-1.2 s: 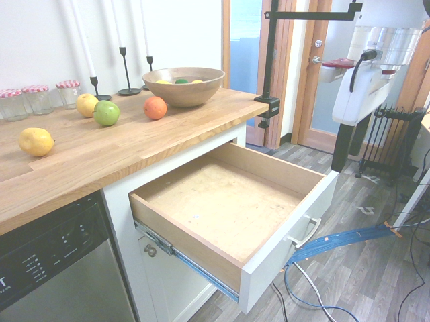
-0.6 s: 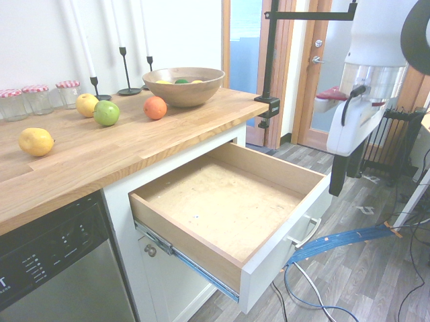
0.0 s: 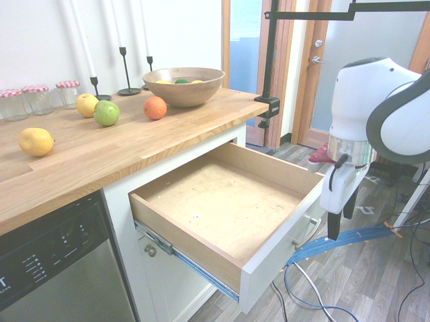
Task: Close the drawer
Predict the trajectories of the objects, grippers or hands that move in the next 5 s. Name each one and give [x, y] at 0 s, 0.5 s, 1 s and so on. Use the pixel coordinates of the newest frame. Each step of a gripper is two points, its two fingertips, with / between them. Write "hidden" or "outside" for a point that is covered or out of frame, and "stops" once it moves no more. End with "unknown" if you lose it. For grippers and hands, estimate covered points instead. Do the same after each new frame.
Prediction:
white-fronted wooden drawer: [230, 208] [230, 208] [230, 208] [230, 208] [230, 208] [230, 208] [223, 204] [208, 195] [191, 185] [171, 174] [165, 171]
black-fingered robot gripper: [333, 239]/[347, 217] [331, 249]/[344, 230] [330, 259]/[342, 242] [330, 267]/[339, 253] [332, 262]/[337, 257] [324, 257]/[327, 254] [305, 246]/[308, 244] [280, 232]/[283, 230] [254, 219]/[257, 217] [234, 202]/[237, 201] [222, 198]/[225, 196]

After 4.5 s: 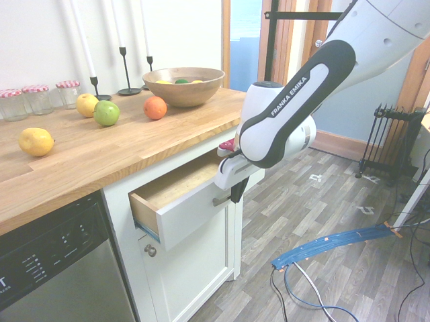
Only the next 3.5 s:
white-fronted wooden drawer: [171, 174] [165, 171] [158, 167] [153, 164] stops
black-fingered robot gripper: [234, 202]/[237, 201] [222, 198]/[225, 196] [210, 193]/[213, 192] [209, 190]/[212, 188] [226, 188]/[230, 186] [248, 184]/[252, 182] [278, 179]/[284, 175] [307, 173]/[316, 168]

